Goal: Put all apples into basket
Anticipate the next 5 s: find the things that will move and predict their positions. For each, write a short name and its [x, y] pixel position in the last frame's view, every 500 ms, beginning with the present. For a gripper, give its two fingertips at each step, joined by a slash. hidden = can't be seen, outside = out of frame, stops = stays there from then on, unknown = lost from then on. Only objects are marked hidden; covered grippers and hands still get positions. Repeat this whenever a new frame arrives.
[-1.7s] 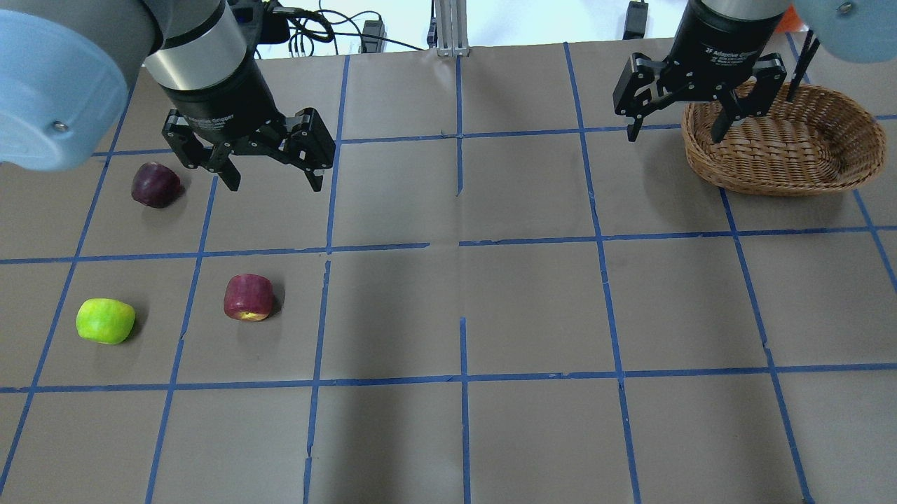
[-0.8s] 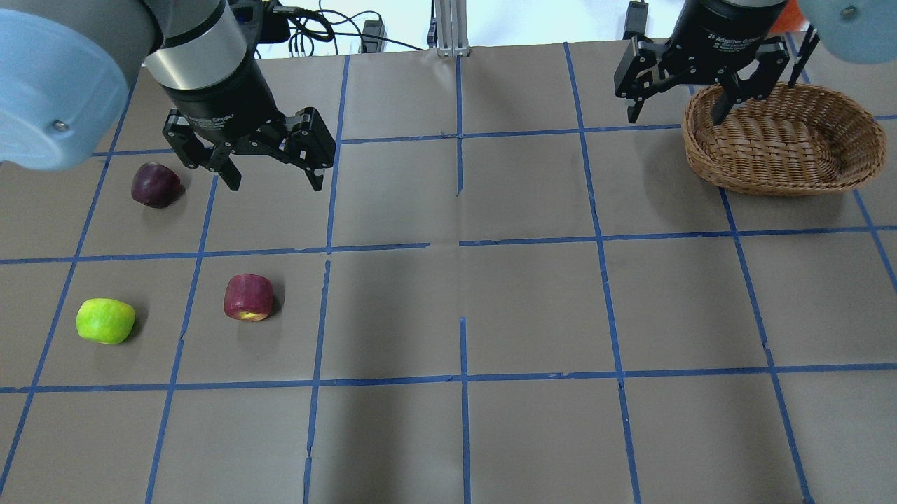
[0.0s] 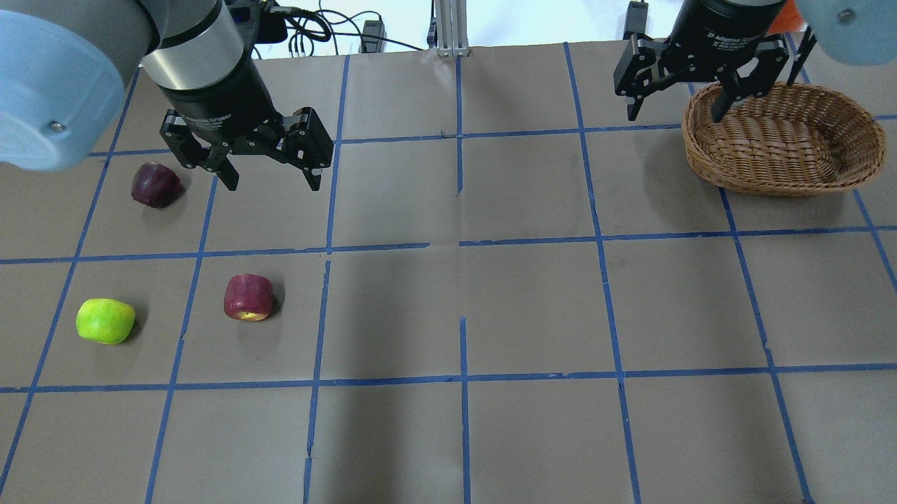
red apple: [249, 297] [249, 297] [249, 297] [249, 297] [305, 270] [363, 240] [434, 225] [473, 225] stops
robot's left gripper: [240, 185]/[314, 184] [227, 214]/[296, 213] [206, 267]/[262, 267] [220, 298]/[269, 300] [231, 302]/[273, 304] [291, 252]/[331, 247] [430, 233]/[467, 224] [449, 236]/[493, 225] [397, 198]/[446, 185] [253, 199]/[309, 197] [139, 227]/[193, 237]
robot's right gripper: [634, 116]/[711, 117] [636, 118]/[715, 119] [635, 123]/[714, 124] [634, 126]/[713, 127] [634, 129]/[712, 130] [634, 128]/[712, 129] [634, 125]/[712, 126] [634, 126]/[713, 127] [633, 137]/[709, 138] [570, 168]/[635, 165] [492, 190]/[548, 183]

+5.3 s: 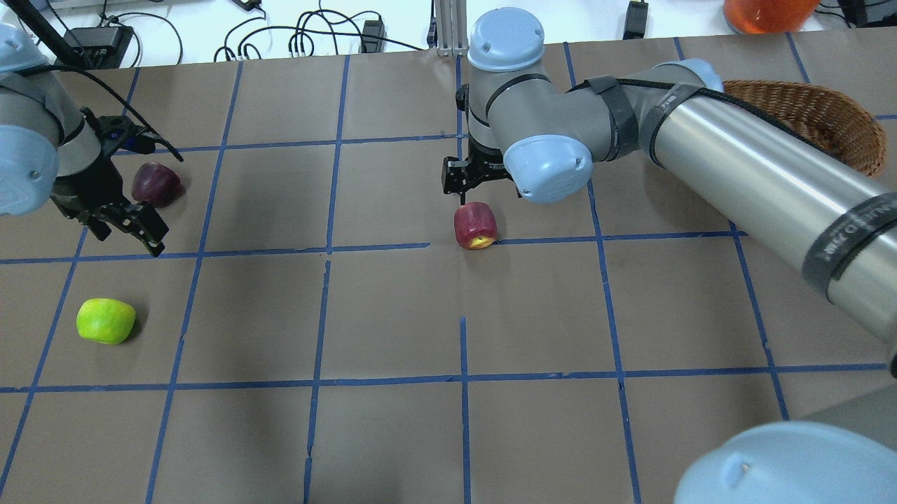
red apple: [475, 225] [476, 225] [477, 224] [509, 192] [618, 126] [784, 108] [827, 128] [822, 133] [819, 133] stops
green apple: [105, 321] [105, 324] [105, 327] [106, 330] [108, 334] [108, 336] [113, 329] [163, 292] [257, 266] [371, 251] [426, 245]
robot's left gripper: [106, 241]/[156, 255] [89, 267]/[133, 282] [88, 300]/[131, 312] [94, 312]/[137, 322] [98, 318]/[140, 329] [96, 339]/[137, 349] [101, 336]/[139, 344] [145, 293]/[183, 299] [247, 275]/[284, 269] [359, 263]/[396, 245] [425, 256]/[458, 231]
robot's right gripper: [464, 202]/[516, 196] [457, 220]/[506, 214] [455, 226]/[501, 221] [464, 204]/[503, 199] [596, 120]/[640, 120] [769, 103]/[817, 101] [803, 127]/[848, 123] [799, 131]/[843, 127] [801, 122]/[858, 116] [778, 96]/[837, 91] [712, 93]/[767, 96]

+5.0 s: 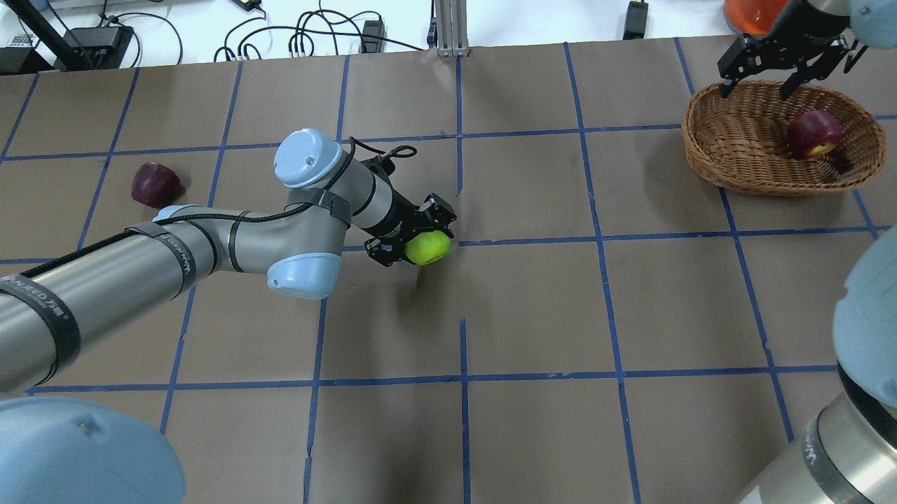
green apple: [428, 245] [440, 238] [451, 231] [451, 231] [451, 231] [451, 231] [449, 232] [448, 232] [451, 231] [450, 232] [468, 207]
dark purple apple: [157, 185] [157, 185] [157, 185] [157, 185] [157, 185] [157, 185] [157, 185] [157, 185] [159, 184] [167, 178] [215, 199]
robot's left gripper: [426, 256]/[459, 231] [435, 251]/[472, 221] [398, 213]/[433, 179] [331, 188]/[373, 160] [232, 184]/[278, 172] [151, 170]/[189, 181] [116, 169]/[145, 192] [126, 178]/[152, 202] [143, 184]/[168, 206] [158, 181]/[180, 196] [207, 203]/[235, 210]
robot's right gripper: [711, 94]/[766, 96] [648, 102]/[701, 103] [596, 116]/[648, 112] [512, 154]/[563, 146] [432, 213]/[481, 199] [421, 233]/[470, 217] [421, 249]/[467, 233] [422, 245]/[467, 228] [421, 236]/[468, 223] [428, 245]/[474, 231] [443, 223]/[483, 211]

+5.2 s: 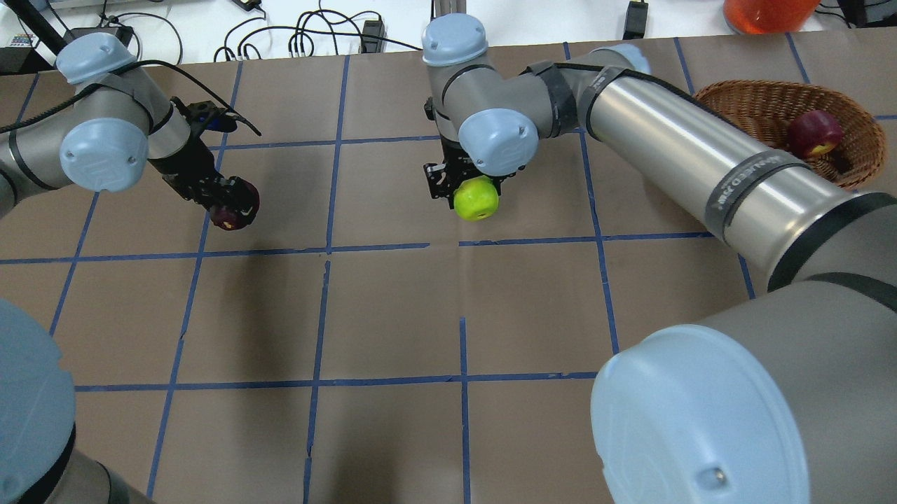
green apple: [475, 197] [643, 124] [750, 120] [779, 131] [775, 133] hidden hidden hidden hidden [775, 134] [775, 134]
dark purple apple: [233, 207] [346, 216] [429, 230] [452, 237] stops
robot's left gripper: [222, 214]/[252, 220] [323, 217]/[358, 220] [424, 237]/[460, 235] [433, 239]/[481, 229] [373, 219]/[428, 207] [279, 219]/[345, 211] [231, 195]/[303, 188] [224, 182]/[297, 175] [217, 182]/[290, 173] [207, 178]/[282, 168] [211, 178]/[285, 168]
robot's right gripper: [456, 205]/[498, 193] [619, 118]/[668, 119] [744, 122]/[792, 121] [753, 132]/[798, 129] [753, 130]/[803, 127] [738, 111]/[792, 106] [571, 128]/[623, 120] [468, 187]/[518, 173] [432, 223]/[481, 212] [423, 239]/[471, 228] [425, 247]/[471, 236]

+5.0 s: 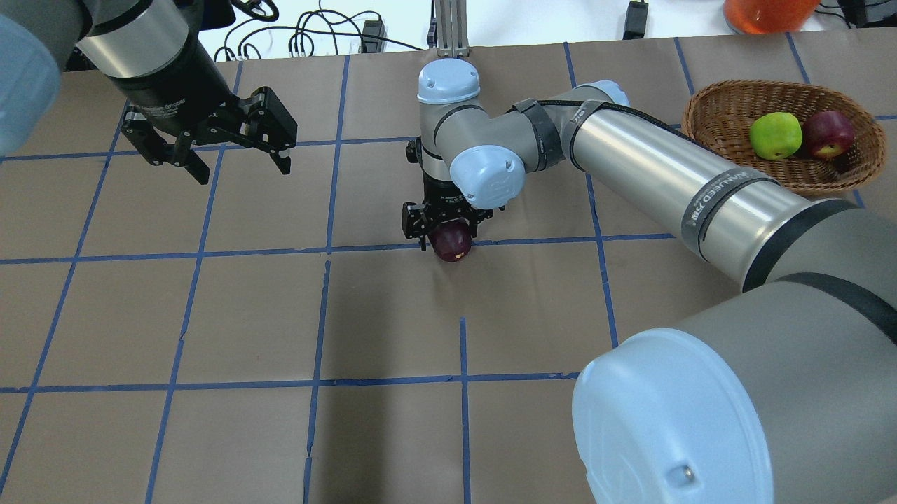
dark purple apple: [450, 235] [451, 223] [553, 183] [668, 140] [740, 117] [742, 120] [741, 110] [729, 113] [723, 115] [723, 115] hidden
robot's right gripper: [425, 247]/[471, 236] [430, 234]/[466, 225] [509, 153]/[550, 148] [659, 106]/[703, 106] [721, 118]/[763, 117] [719, 121]/[769, 120] [724, 110]/[780, 109] [669, 109]/[739, 110] [623, 147]/[701, 148] [617, 163]/[696, 162] [626, 167]/[706, 169]

